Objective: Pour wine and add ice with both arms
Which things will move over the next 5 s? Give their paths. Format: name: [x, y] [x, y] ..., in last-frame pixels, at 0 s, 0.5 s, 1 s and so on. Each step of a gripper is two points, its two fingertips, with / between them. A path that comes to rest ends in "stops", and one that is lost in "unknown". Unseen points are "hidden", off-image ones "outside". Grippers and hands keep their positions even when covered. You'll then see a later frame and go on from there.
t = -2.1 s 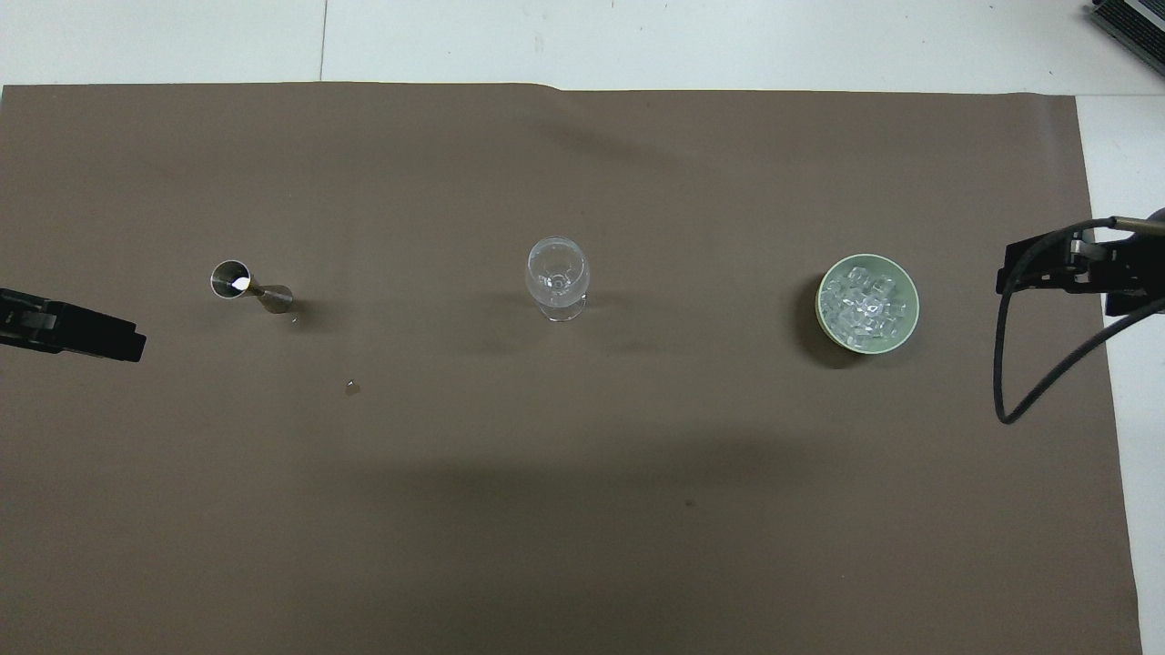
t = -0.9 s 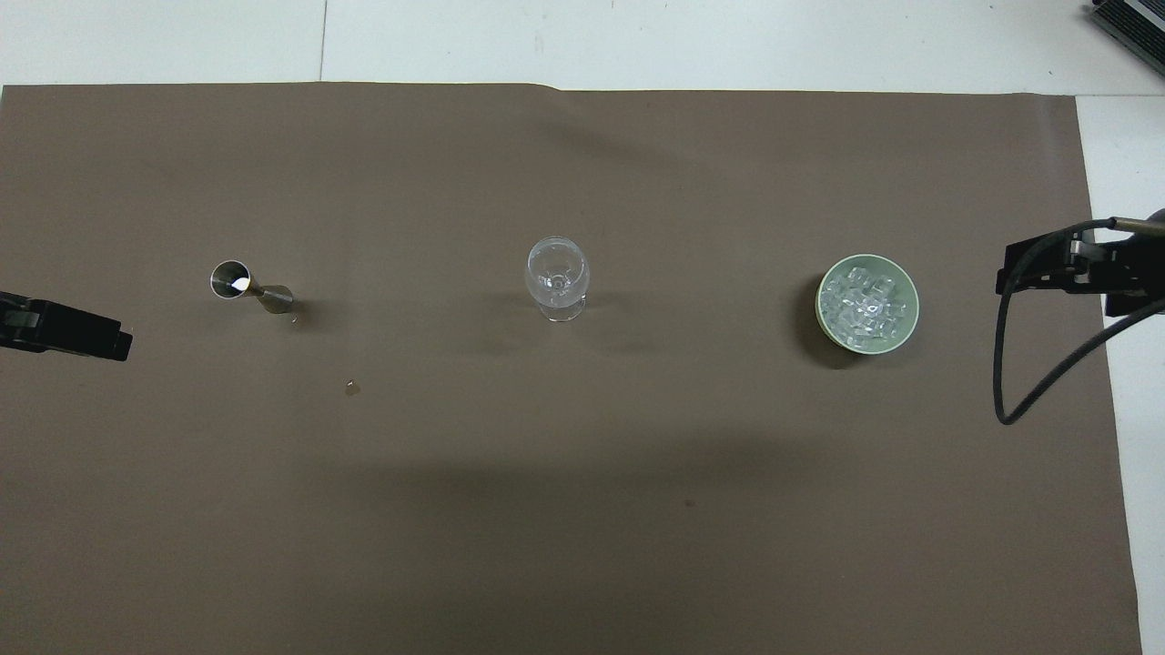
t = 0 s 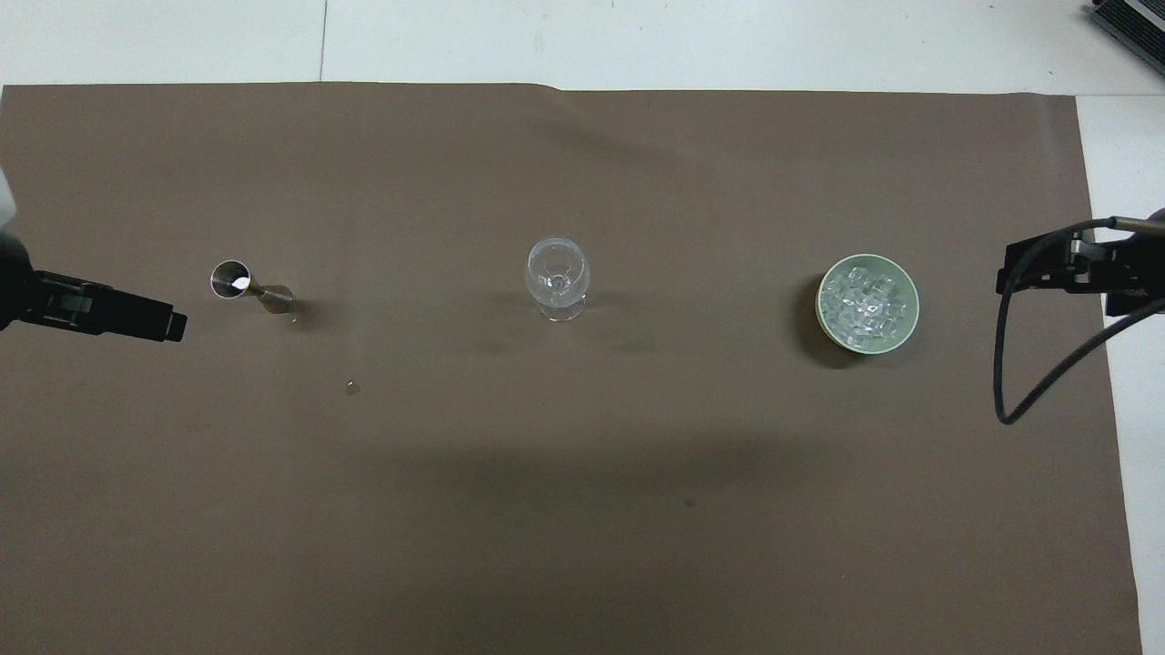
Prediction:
robot's left gripper: [175, 326]/[78, 309] [182, 321]/[88, 305] [184, 317]/[88, 315] [151, 307]/[54, 316] [161, 290]/[79, 356] [164, 298]/[112, 381] [177, 312]/[143, 395] [197, 311]/[173, 389] [171, 295]/[160, 372] [125, 283]/[129, 356] [177, 274]/[185, 336]

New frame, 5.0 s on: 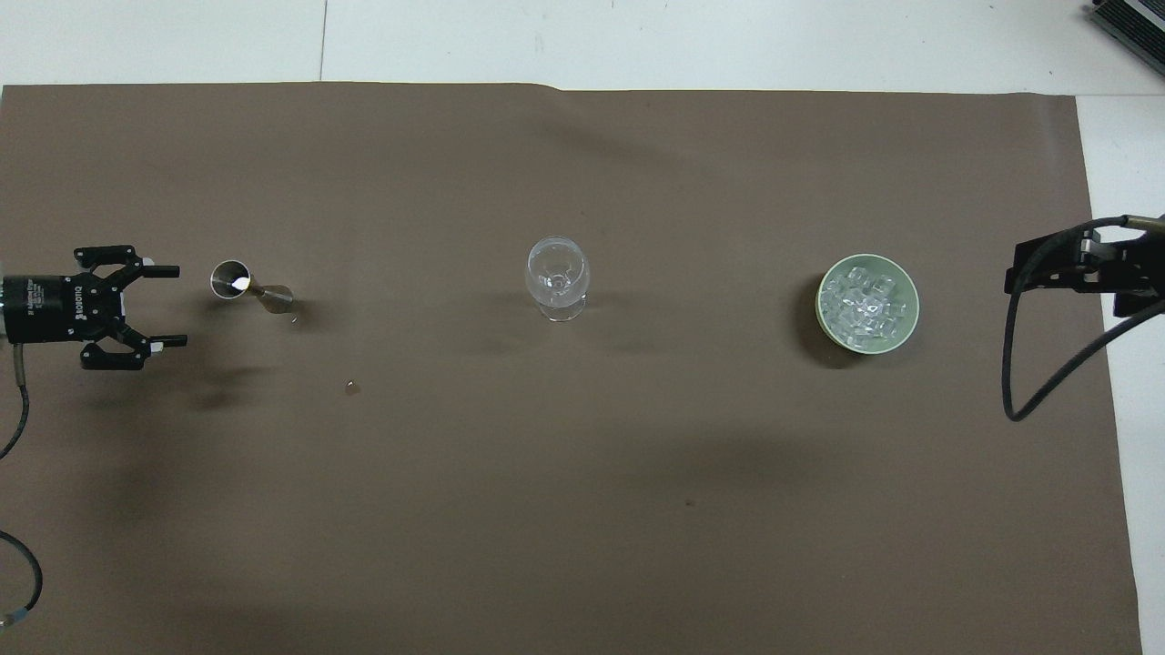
steel jigger: [253, 287] [253, 287] [253, 287] [253, 287] [253, 287] [253, 287] [253, 287] [252, 291] [250, 293] [239, 290] [230, 277]
robot's left gripper: [176, 273]/[183, 336] [211, 269]/[216, 333] [236, 265]/[241, 330] [250, 268]/[256, 331] [261, 260]/[268, 324] [261, 260]/[268, 324] [263, 263]/[270, 322] [274, 283]/[276, 301] [274, 286]/[275, 299] [261, 286]/[262, 299] [259, 278]/[261, 290]

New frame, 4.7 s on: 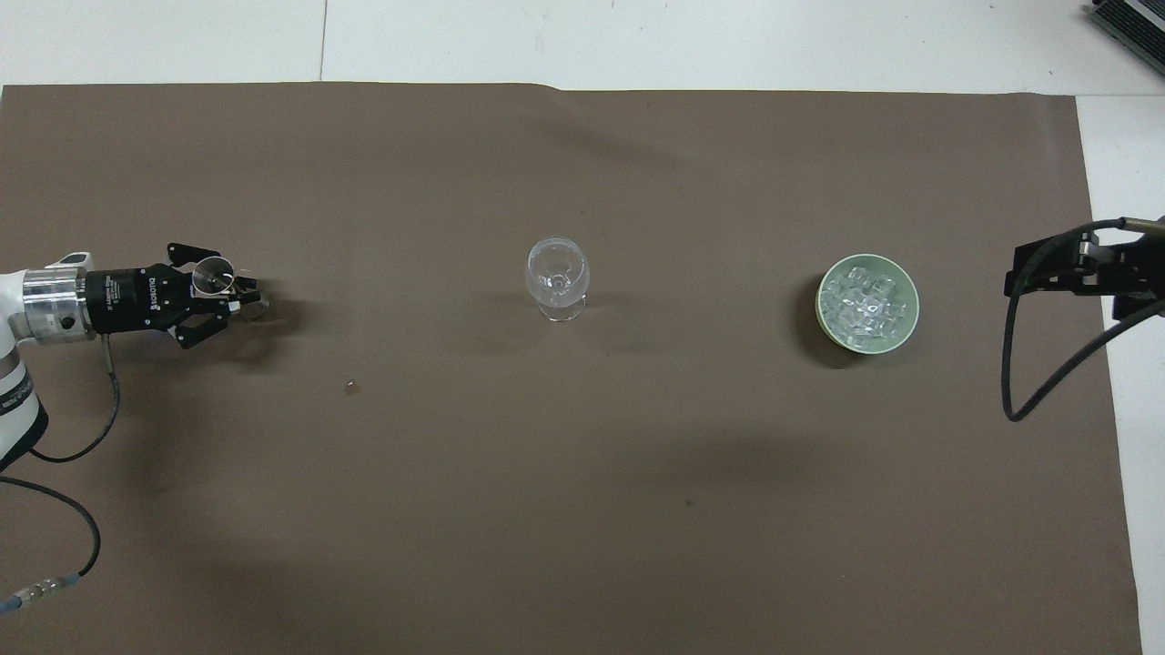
steel jigger: [231, 287] [229, 267] [236, 248] [265, 228] [323, 221] [391, 229] [462, 240] [475, 245] [487, 250] [502, 262] [512, 259]
robot's left gripper: [257, 282]/[259, 294] [255, 264]/[257, 278] [266, 243]/[267, 257] [293, 224]/[295, 238] [348, 209]/[350, 225] [421, 225]/[423, 241] [475, 243]/[479, 258] [495, 251]/[499, 266] [486, 254]/[491, 269] [494, 263]/[499, 278] [495, 262]/[500, 277]

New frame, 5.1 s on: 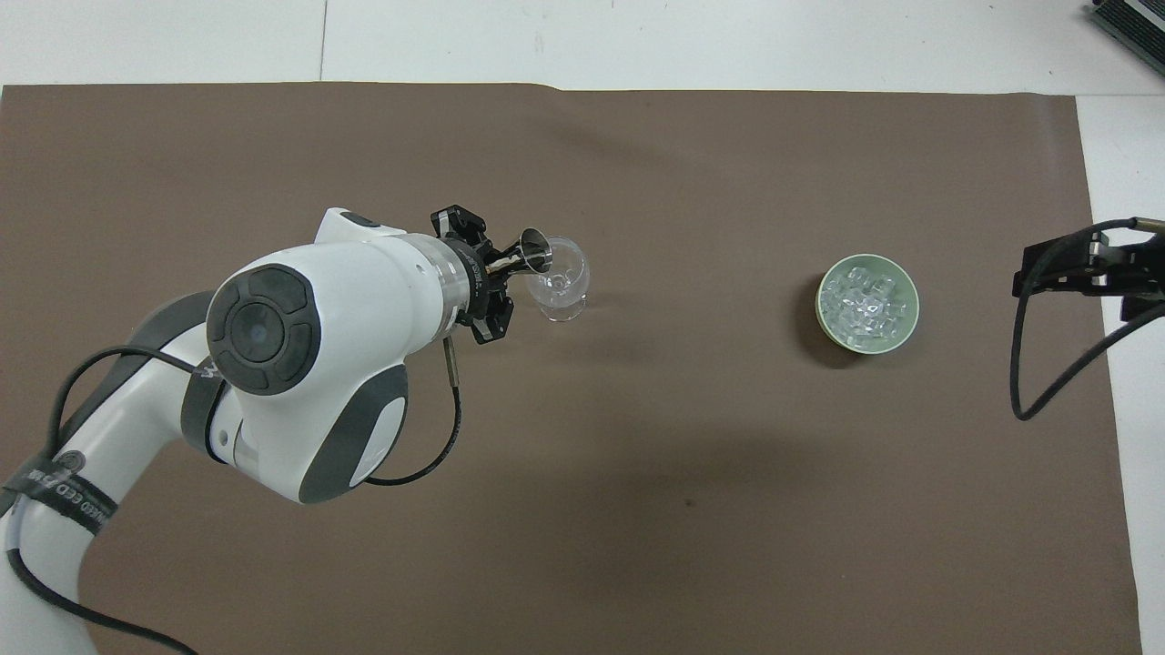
steel jigger: [515, 258] [523, 267] [526, 274] [530, 281] [531, 286] [529, 287] [531, 286] [537, 287] [539, 278] [531, 267] [520, 257]
robot's left gripper: [500, 257]/[505, 271] [507, 263]/[511, 276] [504, 270]/[507, 279] [505, 276]/[507, 284] [504, 282]/[505, 291] [500, 285]/[502, 293] [499, 279]/[500, 288] [507, 283]/[508, 292] [511, 268]/[512, 277] [503, 258]/[504, 267] [497, 255]/[498, 263]

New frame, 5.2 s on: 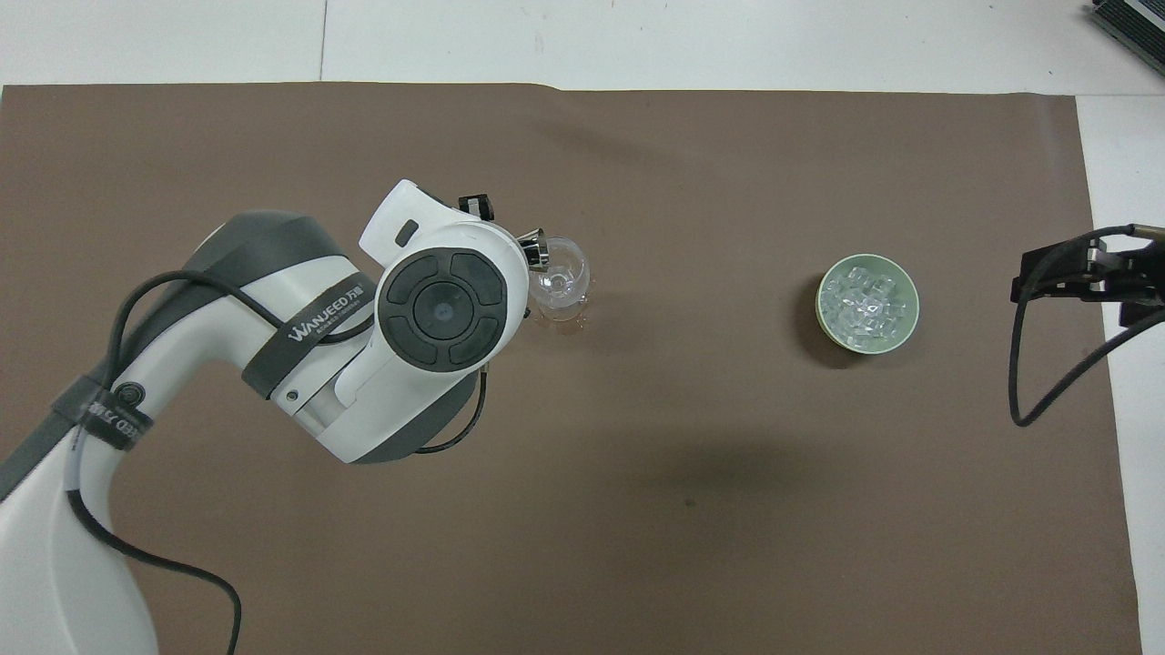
steel jigger: [515, 253] [474, 217] [355, 225] [281, 304] [267, 337] [253, 337] [233, 317] [234, 312] [240, 309] stops
robot's left gripper: [490, 250]/[492, 258] [456, 219]/[458, 229] [361, 227]/[361, 236] [308, 300]/[307, 308] [297, 330]/[295, 338] [288, 338]/[287, 345] [269, 314]/[269, 322] [271, 309]/[270, 317] [277, 306]/[277, 314] stops
robot's right gripper: [1123, 313]/[1020, 291] [1123, 313]/[1020, 291] [1123, 313]/[1020, 291] [1123, 313]/[1020, 291] [1123, 313]/[1020, 291] [1121, 313]/[1018, 291] [1120, 313]/[1017, 291] [1078, 301]/[982, 282] [1016, 302]/[931, 287] [961, 308]/[887, 296] [936, 313]/[867, 302]

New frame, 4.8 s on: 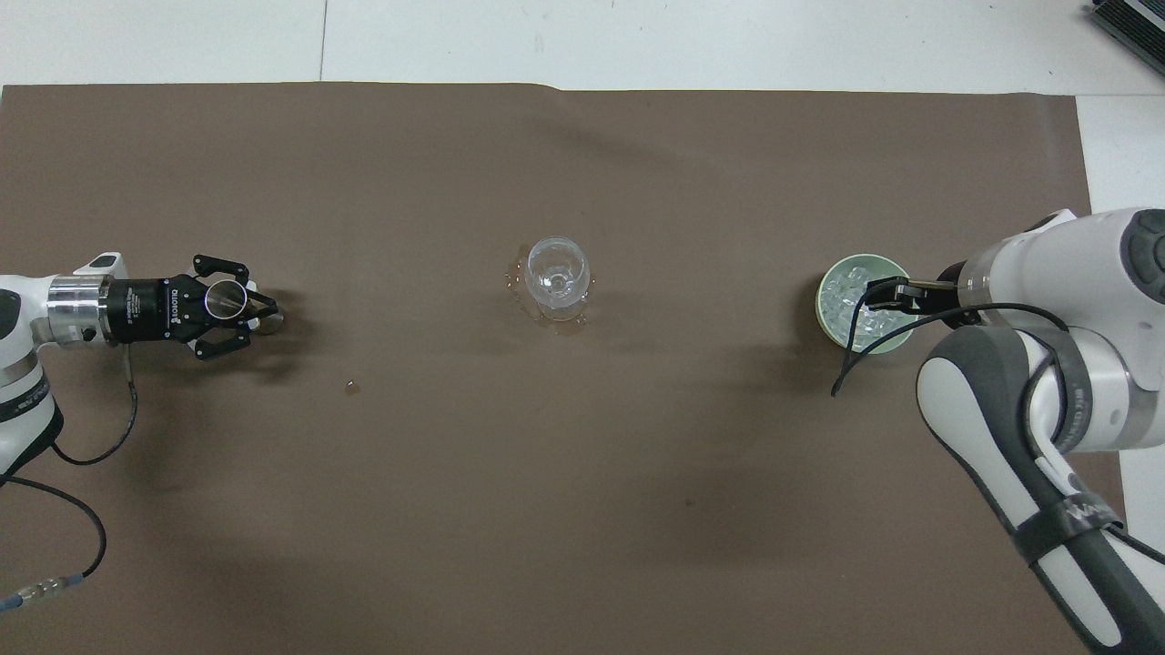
robot's left gripper: [279, 301]/[279, 308] [281, 299]/[281, 307] [283, 300]/[283, 308] [280, 286]/[282, 323] [272, 277]/[273, 343] [254, 279]/[248, 345] [204, 262]/[186, 330] [181, 228]/[142, 292] [127, 215]/[61, 262] [158, 245]/[57, 261] [126, 316]/[11, 316]
robot's right gripper: [944, 313]/[874, 302] [920, 312]/[852, 304] [901, 307]/[855, 303] [896, 307]/[853, 303] [884, 306]/[862, 304] [887, 296]/[866, 294] [915, 278]/[893, 275] [935, 284]/[909, 281] [892, 284]/[865, 280] [813, 303]/[785, 298] [730, 313]/[701, 307]

